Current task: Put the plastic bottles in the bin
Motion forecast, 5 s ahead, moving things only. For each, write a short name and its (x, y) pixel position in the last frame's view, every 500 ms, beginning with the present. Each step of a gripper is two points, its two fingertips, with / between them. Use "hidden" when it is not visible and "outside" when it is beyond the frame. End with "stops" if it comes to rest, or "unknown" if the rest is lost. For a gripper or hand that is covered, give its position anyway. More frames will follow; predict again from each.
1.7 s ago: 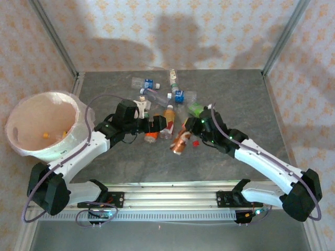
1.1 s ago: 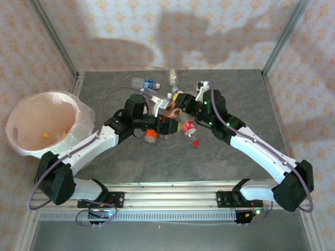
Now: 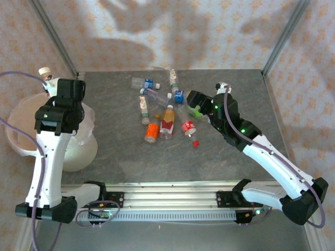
clear bottle with red label and cap: (186, 122) (186, 122) (186, 122) (186, 122) (187, 123) (186, 121) (181, 112) (169, 102) (162, 101) (149, 98) (110, 93)
robot's left gripper: (52, 108)/(68, 103) (36, 123)/(53, 111) (48, 116)/(67, 99) (92, 99)/(107, 88) (117, 96)/(132, 89) (123, 98)/(139, 91) (129, 98)/(144, 92) (150, 101)/(166, 98) (155, 96)/(169, 91) (153, 92)/(163, 89) (110, 81)/(123, 79)
robot's right gripper: (193, 93)/(210, 99) (195, 95)/(213, 101) (194, 102)/(213, 108) (185, 130)/(203, 129) (184, 136)/(200, 134) (187, 135)/(197, 134) (186, 128)/(196, 126) (173, 123)/(180, 120) (166, 123)/(172, 120) (161, 123)/(171, 118) (167, 116)/(182, 112)

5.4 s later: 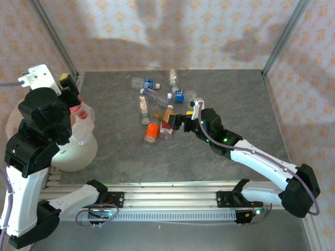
robot's left gripper: (48, 80)/(65, 75) (18, 102)/(34, 95) (46, 116)/(60, 110) (47, 117)/(70, 106) (46, 110)/(70, 97) (57, 107)/(77, 94) (65, 106)/(85, 92) (86, 95)/(101, 83) (119, 88)/(136, 80) (124, 91)/(141, 83) (128, 95)/(144, 87)
robot's right gripper: (170, 115)/(187, 113) (169, 115)/(185, 113) (169, 115)/(186, 114) (173, 113)/(190, 112) (174, 112)/(192, 112) (175, 114)/(193, 114) (175, 114)/(193, 114) (193, 110)/(211, 111) (199, 118)/(215, 112) (200, 121)/(208, 115) (199, 119)/(207, 115)

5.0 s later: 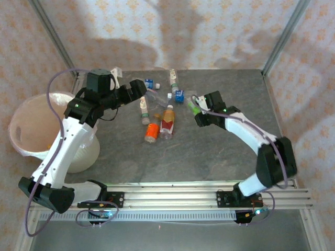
bottle with lime green label: (196, 108) (180, 107) (173, 102) (141, 92) (62, 82) (25, 92) hidden (55, 141) stops
robot's left gripper: (129, 95)/(145, 87) (158, 100)/(174, 97) (163, 99)/(179, 97) (146, 90)/(157, 89) (22, 89)/(37, 82) (12, 114)/(26, 108) (25, 108)/(50, 94) (113, 89)/(135, 82) (139, 105)/(156, 102) (135, 105)/(150, 104) (139, 104)/(148, 104)
robot's right gripper: (199, 119)/(207, 115) (180, 121)/(187, 117) (170, 115)/(176, 112) (167, 112)/(180, 106) (176, 108)/(192, 103) (174, 110)/(191, 105) (176, 111)/(193, 107) (181, 110)/(198, 107) (186, 111)/(205, 109) (189, 113)/(208, 111) (189, 113)/(208, 111)

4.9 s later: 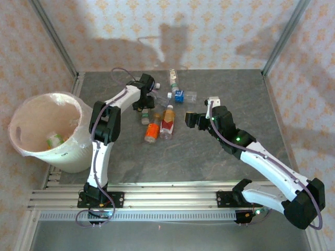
bottle with lime green label: (55, 141) (55, 141) hidden hidden (55, 141) hidden (47, 145) (47, 145) (47, 145) hidden hidden
slim bottle with white and green label: (144, 110) (138, 99) (97, 77) (59, 94) hidden hidden (69, 130) stops
bottle with orange label: (153, 129) (153, 129) (153, 129) (153, 129) (153, 129) (153, 129) (153, 129) (152, 128) (148, 127) (102, 111) (38, 88)
robot's left gripper: (139, 107)/(149, 106) (133, 92)/(143, 90) (95, 69)/(108, 66) (27, 107)/(40, 99) (30, 115)/(44, 94) (98, 84)/(118, 73) (141, 114)/(158, 113) (144, 126)/(158, 127) (146, 129)/(155, 130) (127, 92)/(138, 91) (31, 100)/(45, 93)
robot's right gripper: (189, 113)/(208, 111) (189, 113)/(208, 111) (185, 114)/(203, 113) (181, 112)/(199, 110) (177, 110)/(194, 108) (180, 112)/(198, 114) (189, 113)/(207, 117) (192, 114)/(210, 118) (192, 114)/(210, 118) (187, 115)/(205, 117) (177, 120)/(194, 121)

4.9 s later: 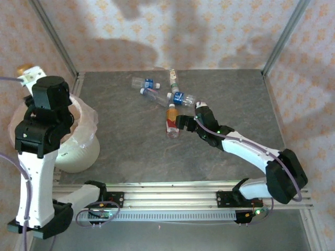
bottle with orange label: (38, 88) hidden hidden (47, 133) (47, 133) (47, 133) (47, 132) stops
bottle with red and gold label: (172, 121) (173, 121) (173, 120) (177, 112) (169, 102) (166, 101) (125, 114) (83, 127) (44, 139) stops
robot's left gripper: (36, 93)/(51, 86) (44, 112)/(64, 98) (76, 96)/(96, 84) (126, 91)/(145, 85) (156, 101)/(174, 96) (163, 98)/(174, 96) (53, 76)/(71, 68) (6, 126)/(26, 116) (21, 115)/(45, 98) (100, 90)/(117, 80) (105, 91)/(122, 81)
robot's right gripper: (179, 119)/(196, 120) (165, 125)/(182, 124) (166, 133)/(182, 131) (173, 126)/(185, 124) (167, 119)/(177, 115) (163, 118)/(175, 113) (167, 119)/(183, 111) (168, 116)/(186, 109) (171, 111)/(190, 106) (181, 100)/(194, 90) (187, 109)/(193, 99)

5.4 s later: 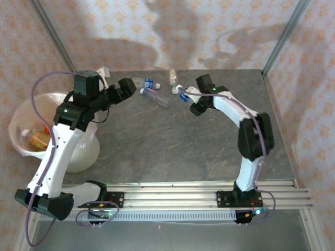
water bottle with blue label: (188, 98) (175, 94) (162, 91) (135, 85) (49, 95) hidden hidden (64, 128) stops
clear bottle with white cap: (155, 97) hidden hidden (155, 97) (155, 97) (155, 97) (155, 97) (155, 97) (155, 97) (155, 101) (155, 107)
robot's left gripper: (117, 94)/(133, 85) (155, 94)/(170, 90) (162, 95)/(174, 92) (139, 86)/(147, 82) (34, 98)/(51, 89) (26, 124)/(46, 111) (52, 107)/(76, 92) (142, 82)/(161, 76) (149, 100)/(163, 91) (151, 107)/(163, 100) (151, 117)/(159, 114)
robot's right gripper: (194, 110)/(200, 104) (168, 114)/(174, 110) (158, 113)/(162, 111) (158, 111)/(166, 105) (163, 108)/(175, 102) (162, 106)/(175, 101) (167, 100)/(181, 97) (181, 99)/(197, 99) (195, 105)/(212, 104) (195, 107)/(213, 106) (195, 109)/(213, 109)

